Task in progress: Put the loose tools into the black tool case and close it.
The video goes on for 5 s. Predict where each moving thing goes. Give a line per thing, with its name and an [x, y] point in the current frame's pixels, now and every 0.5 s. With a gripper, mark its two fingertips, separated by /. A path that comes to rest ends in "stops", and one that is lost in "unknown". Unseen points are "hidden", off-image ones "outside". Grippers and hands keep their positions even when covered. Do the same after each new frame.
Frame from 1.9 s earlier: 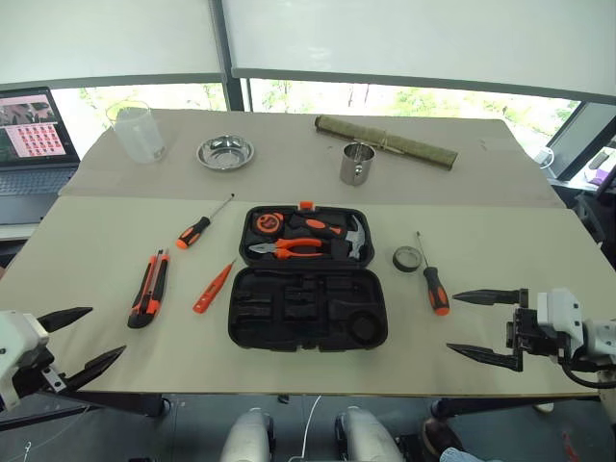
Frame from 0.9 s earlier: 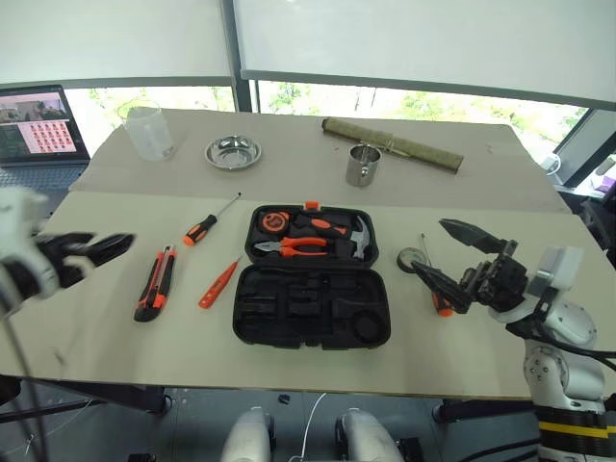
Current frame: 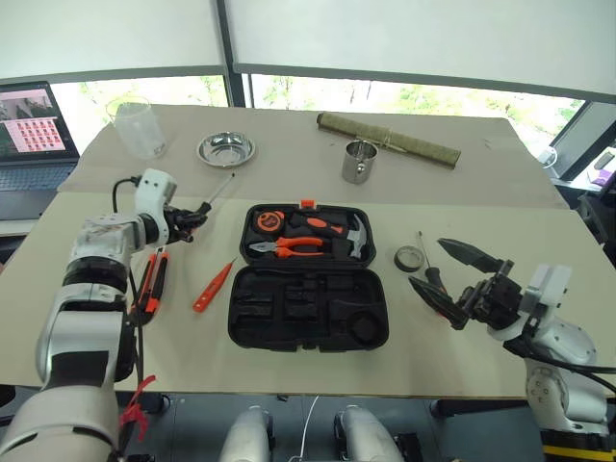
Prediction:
orange and black screwdriver: [203, 210] [274, 231] [292, 278] [292, 279] [295, 279] [296, 279] [292, 280] [294, 280] [294, 279] [278, 280] [292, 278]
orange and black screwdriver: [435, 281] [443, 285] [439, 283] [439, 283] [441, 284] [441, 284] [434, 281] [439, 283] [467, 272] [408, 218] [331, 288]
orange and black utility knife: [150, 289] [161, 282] hidden hidden hidden [162, 285] [155, 288] [157, 286] [156, 285] [138, 294] [154, 284]
black tape roll: [409, 259] [417, 261] [413, 260] [413, 260] [415, 261] [415, 261] [408, 259] [413, 260] [412, 259] [393, 254] [409, 259]
left gripper: [200, 213]/[207, 218] [280, 229]/[277, 239] [300, 265]/[300, 275] [313, 236]/[321, 253] [311, 259]/[314, 269] [308, 280]/[316, 296] [218, 283]/[225, 333] [241, 275]/[246, 326] [244, 264]/[253, 315] [242, 261]/[252, 309] [222, 279]/[234, 326]
right gripper: [437, 240]/[408, 276] [468, 253]/[442, 298] [455, 249]/[429, 295] [452, 253]/[426, 298] [448, 251]/[423, 294] [449, 257]/[424, 297] [535, 328]/[497, 354] [478, 276]/[446, 290] [482, 266]/[464, 281] [416, 216]/[405, 231] [325, 282]/[323, 292]

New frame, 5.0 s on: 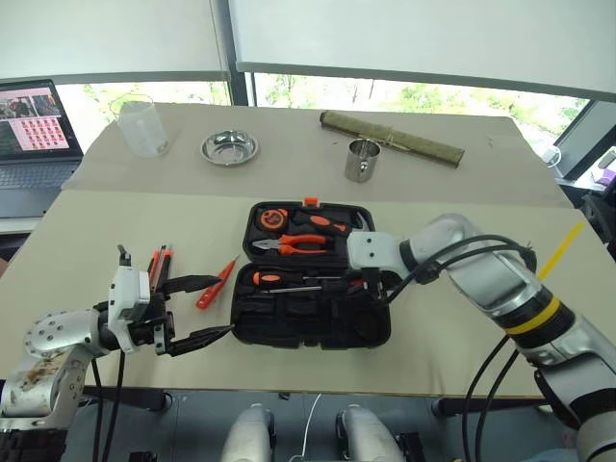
orange voltage tester pen: [216, 285] [215, 286] [215, 286] [212, 287] [209, 288] [212, 285] [210, 287] [214, 286] [237, 290] [263, 295] [276, 301]
left gripper: [222, 279]/[234, 326] [219, 288]/[232, 335] [215, 293]/[228, 339] [210, 291]/[226, 336] [206, 290]/[224, 333] [56, 356]/[101, 372] [136, 292]/[175, 304] [198, 273]/[225, 286] [226, 280]/[243, 292] [252, 288]/[258, 299] [270, 292]/[273, 303]
right gripper: [325, 282]/[323, 292] [329, 283]/[328, 294] [336, 271]/[340, 298] [322, 279]/[324, 295] [308, 287]/[308, 292] [390, 270]/[383, 310] [395, 244]/[384, 298] [389, 215]/[371, 270] [394, 239]/[380, 293] [400, 274]/[394, 330] [405, 292]/[402, 349]

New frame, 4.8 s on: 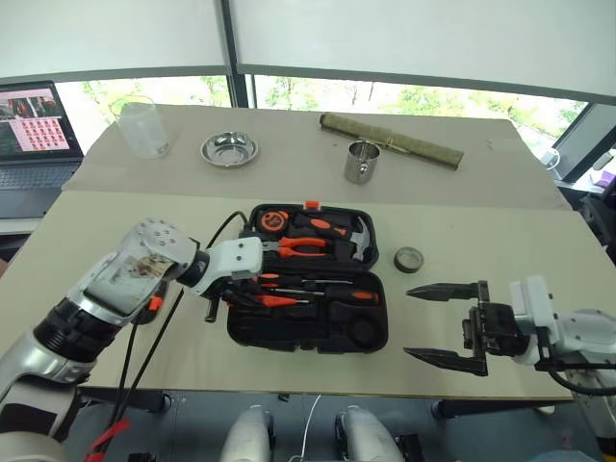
orange voltage tester pen: [274, 301] [279, 301] [283, 301] [290, 301] [286, 301] [286, 304] [286, 305] [283, 305] [281, 306] stops
left gripper: [264, 295]/[267, 306] [280, 289]/[281, 299] [296, 284]/[296, 292] [305, 284]/[305, 289] [294, 290]/[293, 294] [290, 293]/[289, 297] [295, 297]/[294, 301] [253, 302]/[261, 310] [142, 305]/[176, 324] [76, 344]/[123, 345] [146, 290]/[177, 290]
right gripper: [405, 292]/[403, 349] [404, 293]/[400, 349] [403, 294]/[398, 349] [401, 292]/[394, 346] [400, 288]/[391, 340] [398, 282]/[387, 333] [396, 280]/[384, 330] [397, 279]/[385, 330] [404, 278]/[390, 329] [394, 277]/[381, 334] [385, 272]/[373, 330]

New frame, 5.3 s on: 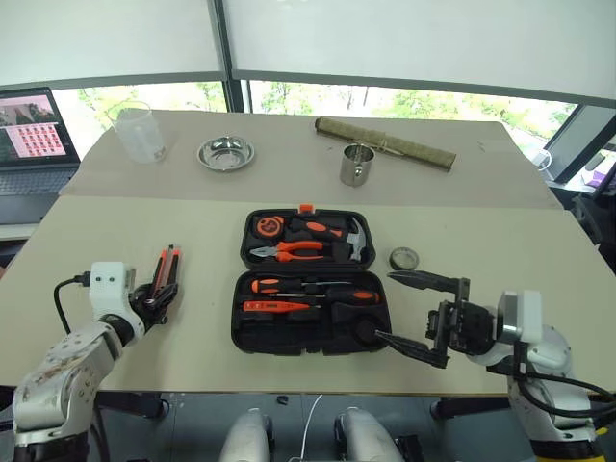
orange and black utility knife: [162, 285] [262, 316] [295, 329] [301, 330] [303, 331] [304, 333] [303, 334] stops
left gripper: [154, 284]/[177, 285] [253, 304]/[254, 331] [284, 314]/[283, 343] [295, 316]/[295, 339] [304, 319]/[304, 332] [315, 323]/[314, 328] [312, 328]/[311, 333] [307, 325]/[307, 334] [292, 282]/[296, 315] [228, 255]/[241, 299] [254, 264]/[262, 313]
right gripper: [387, 274]/[374, 332] [411, 292]/[399, 351] [420, 299]/[405, 357] [419, 299]/[403, 357] [415, 297]/[399, 354] [413, 295]/[397, 351] [417, 291]/[399, 345] [424, 290]/[405, 340] [451, 284]/[425, 326] [439, 247]/[422, 286] [406, 258]/[398, 273]

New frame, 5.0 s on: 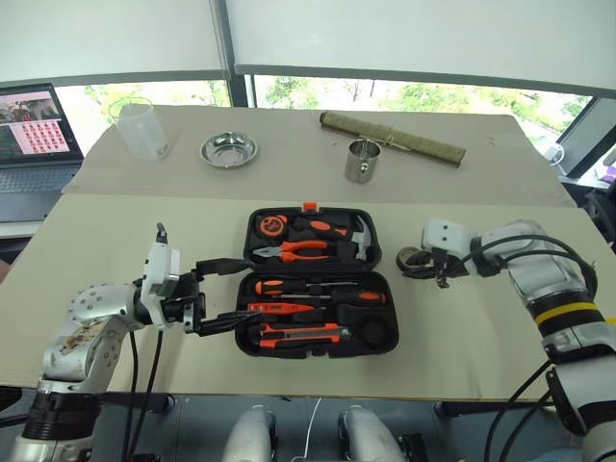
orange and black screwdriver: [295, 286] [296, 286] [293, 285] [293, 285] [291, 285] [289, 297] [290, 301] [291, 301] [292, 301] hidden hidden
orange and black screwdriver: [344, 297] [344, 297] [341, 295] [341, 295] [339, 295] [338, 314] [340, 319] [341, 319] [342, 320] hidden hidden
orange voltage tester pen: [283, 308] [284, 308] [282, 306] [281, 307] [279, 307] [273, 320] [274, 322] [275, 322] [276, 322] hidden hidden
orange and black utility knife: [299, 335] [300, 334] [297, 332] [297, 333] [295, 333] [285, 349] [287, 353] [288, 353] [289, 353] hidden hidden
black tape roll: [410, 259] [392, 278] [378, 325] [374, 327] [370, 329] [364, 354] [366, 359] [367, 360] [368, 360] hidden hidden
black tool case: [315, 285] [315, 285] [312, 284] [312, 284] [310, 284] [308, 298] [309, 302] stops
left gripper: [254, 264]/[262, 313] [251, 295]/[254, 350] [244, 302]/[247, 353] [234, 279]/[238, 305] [235, 266]/[237, 269] [242, 277]/[243, 282] [209, 266]/[226, 277] [236, 261]/[245, 270] [264, 257]/[264, 264] [247, 260]/[253, 271] [223, 266]/[236, 283]
right gripper: [406, 258]/[398, 273] [394, 283]/[389, 294] [379, 326]/[374, 339] [382, 298]/[380, 306] [378, 271]/[378, 276] [372, 288]/[372, 294] [423, 269]/[408, 290] [399, 268]/[392, 282] [376, 268]/[376, 273] [391, 266]/[388, 275] [406, 265]/[400, 279]

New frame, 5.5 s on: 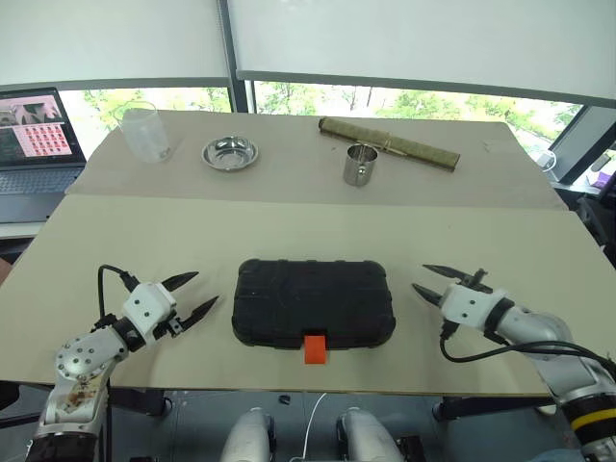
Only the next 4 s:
black tool case: [313, 304] [312, 304] [303, 292] [310, 285] [304, 285] [306, 285] [304, 285] [303, 284] [295, 283]
left gripper: [199, 272]/[219, 295] [239, 243]/[240, 246] [234, 273]/[234, 279] [231, 275]/[232, 279] [287, 260]/[287, 264] [303, 260]/[303, 264] [303, 261]/[303, 265] stops
right gripper: [422, 265]/[412, 283] [384, 353]/[384, 356] [346, 317]/[346, 320] [372, 292]/[372, 295] [380, 325]/[380, 328] [359, 312]/[359, 316] [346, 304]/[346, 308] [342, 309]/[342, 312] [334, 306]/[334, 309]

